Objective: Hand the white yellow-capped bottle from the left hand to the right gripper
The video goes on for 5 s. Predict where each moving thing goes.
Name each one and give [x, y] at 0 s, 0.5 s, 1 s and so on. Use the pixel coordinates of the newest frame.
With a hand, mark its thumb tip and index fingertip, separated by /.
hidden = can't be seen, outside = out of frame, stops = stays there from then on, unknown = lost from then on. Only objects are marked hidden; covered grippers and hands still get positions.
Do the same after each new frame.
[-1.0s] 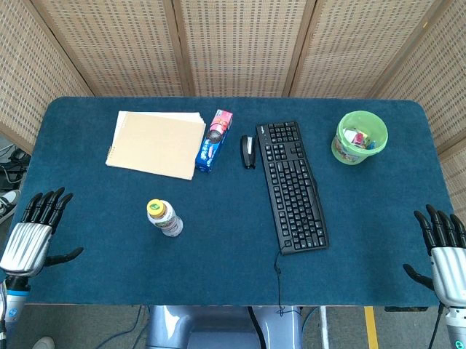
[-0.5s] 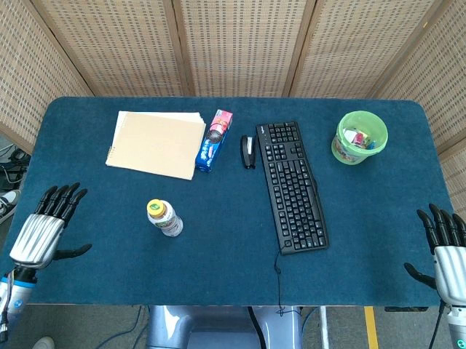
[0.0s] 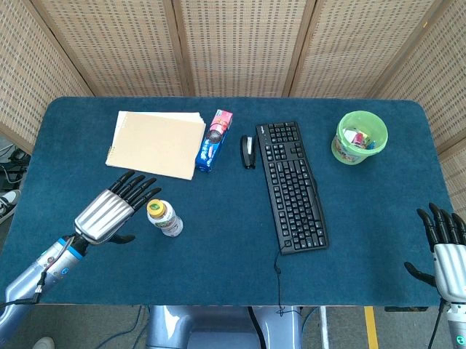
white bottle with yellow cap: [165, 218] [165, 218] [165, 221] [160, 217] [182, 202] [216, 194] [237, 188] [239, 188] [243, 188] [249, 185] [258, 180]
left robot hand: [135, 237]/[161, 189] [150, 234]/[178, 188] [157, 233]/[173, 197] [155, 228]/[166, 193] [175, 214]/[182, 177] [209, 207]/[219, 166] [232, 200]/[239, 158] [235, 198]/[241, 157] [239, 200]/[246, 155] [234, 200]/[248, 146] [217, 195]/[233, 124]
right robot hand: [404, 262]/[417, 209] [406, 262]/[419, 209] [407, 262]/[421, 208] [407, 261]/[422, 208] [363, 250]/[373, 196] [293, 229]/[293, 176] [245, 222]/[245, 169] [226, 212]/[234, 161] [229, 203]/[238, 165] [237, 201]/[245, 167] [242, 193]/[254, 168]

